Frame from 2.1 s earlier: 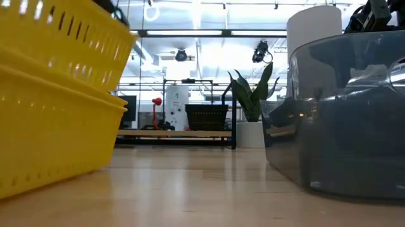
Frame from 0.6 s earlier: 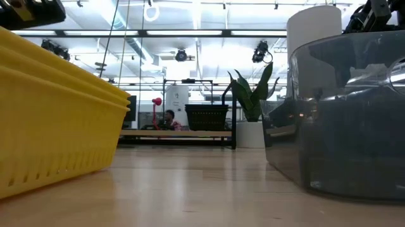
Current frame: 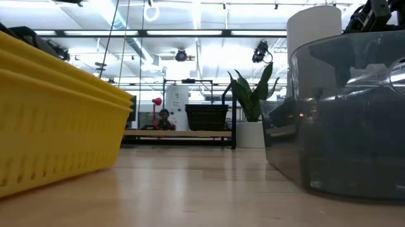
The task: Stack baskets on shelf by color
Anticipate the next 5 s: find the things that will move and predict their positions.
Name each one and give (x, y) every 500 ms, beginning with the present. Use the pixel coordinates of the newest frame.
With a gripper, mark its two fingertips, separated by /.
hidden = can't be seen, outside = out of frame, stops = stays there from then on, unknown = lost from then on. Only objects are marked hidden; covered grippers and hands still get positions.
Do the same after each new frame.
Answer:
yellow plastic basket: (56, 107) (57, 99) (89, 79) (120, 77) (139, 83) (148, 95) (158, 107) (162, 113) stops
nested yellow plastic baskets: (56, 124) (58, 113) (89, 86) (120, 82) (139, 88) (148, 99) (158, 111) (162, 116) stops
left gripper: (38, 73)/(75, 82) (47, 66)/(57, 68) (81, 62)/(86, 61) (116, 67)/(120, 66) (137, 79)/(140, 77) (148, 94)/(150, 93) (158, 110)/(160, 108) (164, 114)/(166, 112) (168, 108)/(170, 106) (190, 88)/(193, 83) (243, 56)/(245, 50)

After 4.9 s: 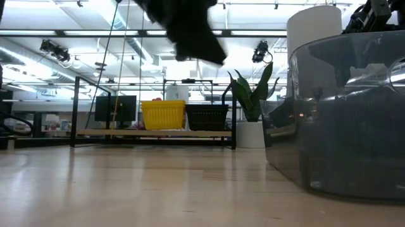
translucent grey bin: (347, 120) (347, 120) (344, 120) (340, 120) (277, 109) (199, 96) (101, 107) (83, 122) (80, 125) stops
left gripper: (222, 65)/(227, 57) (326, 20)/(317, 23) (355, 49)/(342, 52) (365, 96)/(350, 97) (266, 104)/(260, 103) (139, 102)/(146, 99) (47, 106)/(56, 105) (38, 106)/(57, 108) (139, 87)/(146, 85) (242, 97)/(247, 93) (300, 96)/(296, 96)

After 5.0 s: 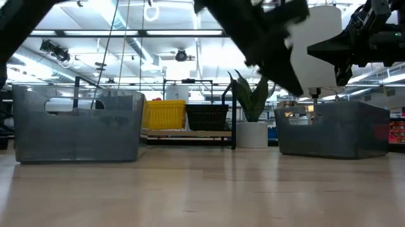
translucent grey bin: (333, 130) (316, 129) (292, 119) (249, 97) (189, 69) (134, 50) (93, 44) (85, 61) (86, 91) (84, 104) (84, 105)
left gripper: (300, 96)/(296, 96) (296, 107)/(293, 106) (279, 98)/(279, 96) (235, 68)/(239, 65) (174, 36)/(179, 32) (117, 11)/(121, 9) (71, 9)/(76, 7) (61, 29)/(67, 26) (92, 33)/(97, 30) (208, 19)/(206, 20) (350, 8)/(343, 12)

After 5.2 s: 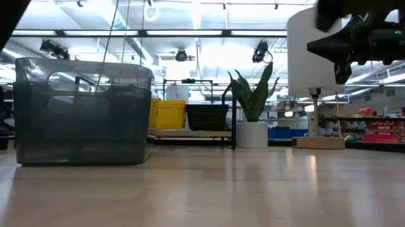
translucent grey bin: (84, 125) (84, 125) (84, 125) (84, 125) (84, 125) (84, 125) (84, 125) (84, 125) (84, 125) (78, 125) (75, 124)
translucent grey bin: (84, 105) (84, 105) (84, 105) (84, 105) (84, 105) (84, 105) (84, 105) (84, 105) (84, 105) (79, 105) (76, 104)
translucent grey bin: hidden hidden hidden (377, 129) (345, 96) (285, 60) (202, 31) (122, 20) (81, 20) (77, 47) (76, 71)
left gripper: (402, 5)/(394, 10) outside outside outside outside outside outside outside outside (5, 22)/(14, 19) (30, 20)/(35, 18)

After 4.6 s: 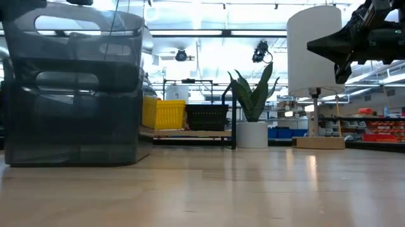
translucent grey bin: (77, 125) (75, 124) (74, 124) (76, 124) (87, 124) (107, 123) (102, 112) (97, 101) (104, 100) (112, 103) (115, 109)
translucent grey bin: (78, 105) (75, 104) (75, 103) (76, 104) (88, 106) (107, 107) (103, 99) (98, 92) (105, 92) (113, 96) (115, 102)
translucent grey bin: (77, 54) (76, 76) (75, 81) (77, 82) (89, 88) (108, 91) (104, 86) (99, 81) (106, 83) (114, 88) (116, 95)
left gripper: (5, 22)/(14, 19) (36, 19)/(41, 18) (53, 35)/(75, 48) (64, 53)/(97, 69) (82, 104)/(95, 100) (95, 110)/(100, 107) (91, 101)/(96, 98) (88, 92)/(92, 90) (97, 93)/(100, 91) (108, 97)/(111, 95) (114, 97)/(117, 94)

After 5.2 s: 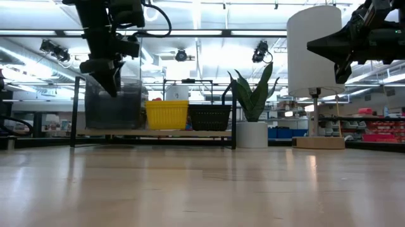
left gripper: (115, 97)/(119, 92) (128, 73)/(132, 68) (134, 43)/(136, 39) (114, 0)/(112, 0) (108, 0)/(105, 0) (108, 10)/(105, 12) (110, 27)/(108, 29) (110, 35)/(108, 38) (110, 38)/(108, 40) stops

